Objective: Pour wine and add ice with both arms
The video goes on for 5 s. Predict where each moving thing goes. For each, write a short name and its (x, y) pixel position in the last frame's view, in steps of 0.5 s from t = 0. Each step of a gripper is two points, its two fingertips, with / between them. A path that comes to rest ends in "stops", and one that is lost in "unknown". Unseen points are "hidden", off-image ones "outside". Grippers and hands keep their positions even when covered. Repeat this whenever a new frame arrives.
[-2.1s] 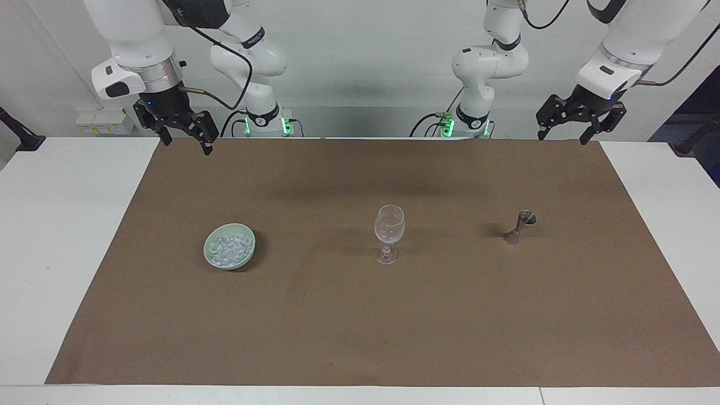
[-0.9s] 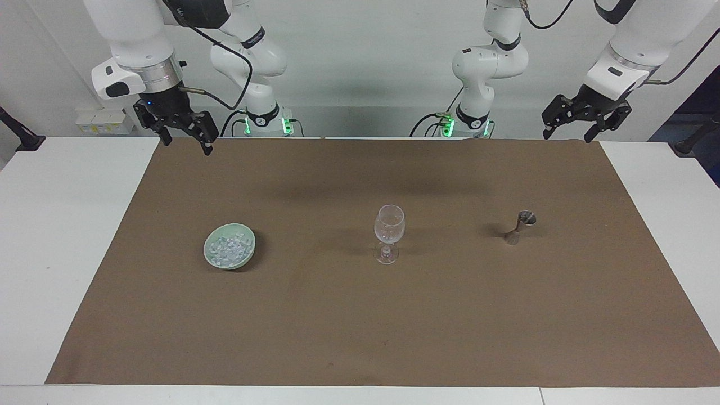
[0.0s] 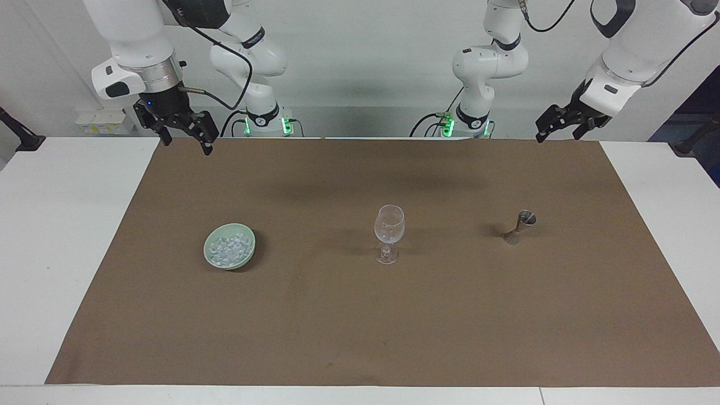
robot's left gripper: (540, 141)/(573, 136) (540, 158)/(563, 146) (554, 173)/(563, 156) (556, 206)/(554, 183) (554, 218)/(546, 194) (549, 236)/(538, 210) (544, 245)/(529, 218) (536, 245)/(522, 218) (530, 245)/(517, 218) (528, 243)/(516, 220) (524, 241)/(515, 223)

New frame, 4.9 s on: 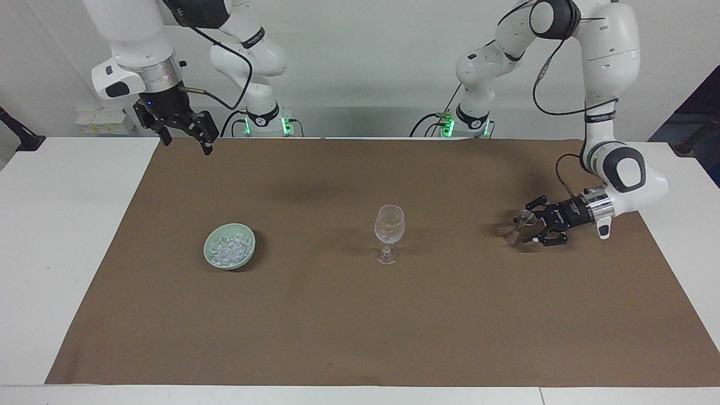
metal jigger: (520, 226) (520, 226) (520, 227) (517, 225) (510, 219) (485, 212) (473, 209) (445, 204) (438, 204) (422, 205) (417, 211)
robot's left gripper: (524, 241)/(515, 223) (520, 237)/(516, 228) (518, 235)/(516, 229) (515, 232)/(512, 225) (509, 227)/(506, 221) (481, 221)/(479, 214) (462, 219)/(460, 211) (445, 215)/(443, 207) (426, 213)/(424, 206) (423, 215)/(421, 208) (421, 224)/(419, 217)

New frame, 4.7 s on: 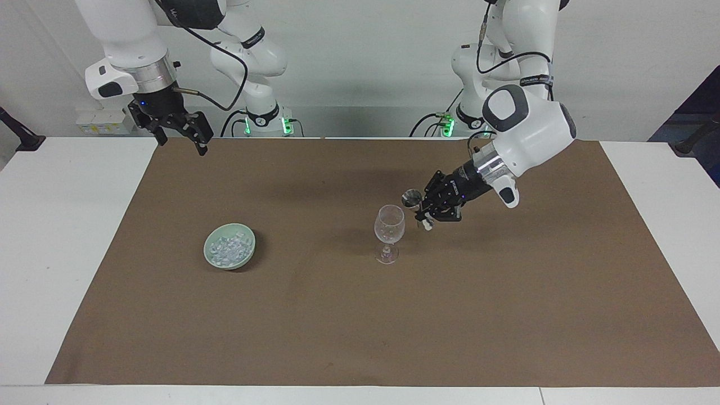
metal jigger: (417, 208) (417, 214) (416, 217) (414, 217) (413, 218) (414, 220) (413, 222) (414, 225) stops
robot's left gripper: (419, 218)/(417, 211) (421, 225)/(419, 219) (417, 225)/(416, 219) (411, 225)/(411, 219) (412, 225)/(412, 220) (413, 228)/(414, 223) (411, 229)/(412, 224) (415, 232)/(416, 228) stops

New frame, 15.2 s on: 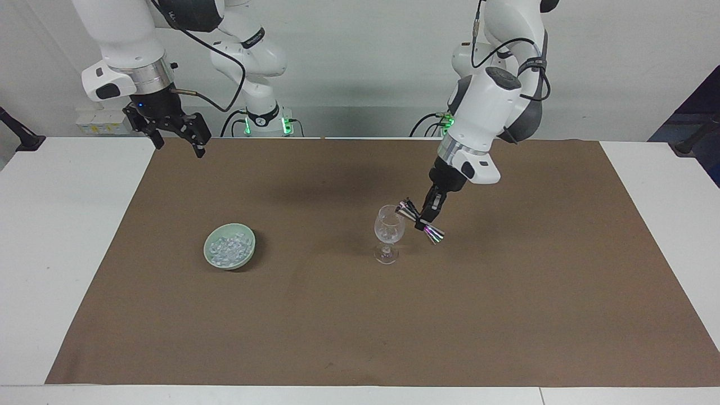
metal jigger: (421, 223) (438, 218) (466, 219) (509, 225) (530, 223) (532, 227) (534, 230) (530, 231) (527, 234) stops
robot's left gripper: (421, 229)/(422, 224) (449, 228)/(447, 221) (493, 236)/(489, 228) (511, 235)/(507, 228) (527, 232)/(524, 225) (524, 237)/(521, 230) (531, 238)/(528, 232) (527, 240)/(524, 234) (525, 243)/(522, 236) stops
robot's right gripper: (162, 146)/(201, 154) (162, 146)/(201, 154) (162, 146)/(201, 154) (162, 146)/(200, 155) (158, 161)/(197, 169) (172, 200)/(209, 207) (199, 229)/(232, 234) (219, 238)/(246, 241) (224, 243)/(246, 245) (229, 244)/(242, 246) (227, 246)/(238, 247)

